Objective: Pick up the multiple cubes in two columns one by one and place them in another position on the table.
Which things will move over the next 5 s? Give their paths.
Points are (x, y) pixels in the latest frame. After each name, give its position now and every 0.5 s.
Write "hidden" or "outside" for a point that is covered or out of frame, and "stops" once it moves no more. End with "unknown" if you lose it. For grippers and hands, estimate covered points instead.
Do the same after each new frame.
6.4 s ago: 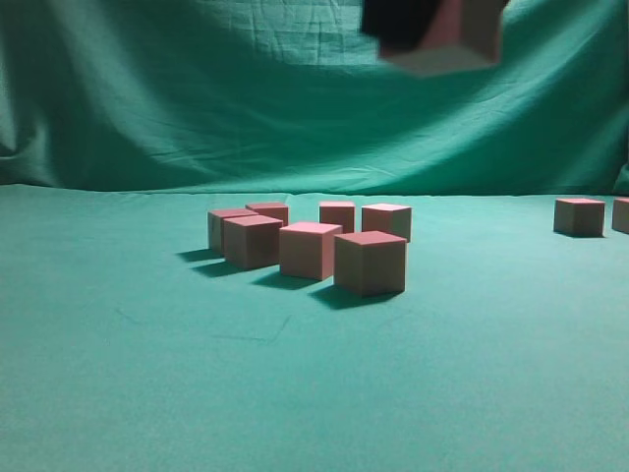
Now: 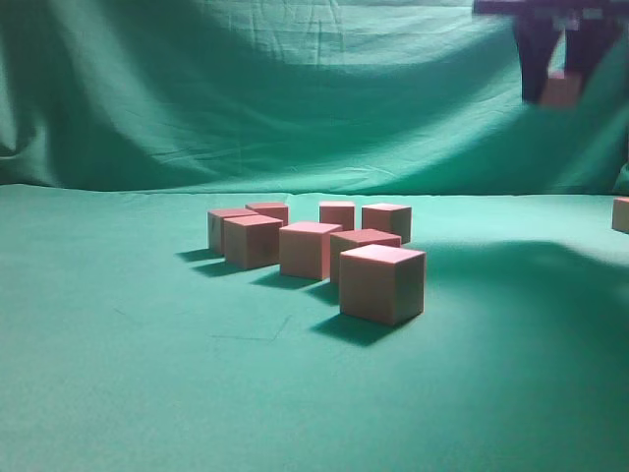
pink cube: (559, 89) (535, 106) (511, 122) (488, 138) (464, 154) (440, 171) (416, 187) (392, 203) (368, 219) (344, 235) (320, 252)

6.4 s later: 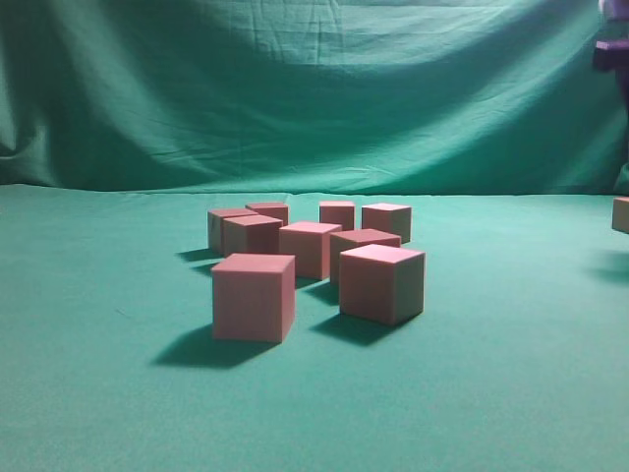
pink cube: (623, 214) (587, 220) (550, 225) (513, 231) (477, 236) (440, 241) (404, 247) (367, 252) (331, 257) (294, 263) (258, 268)

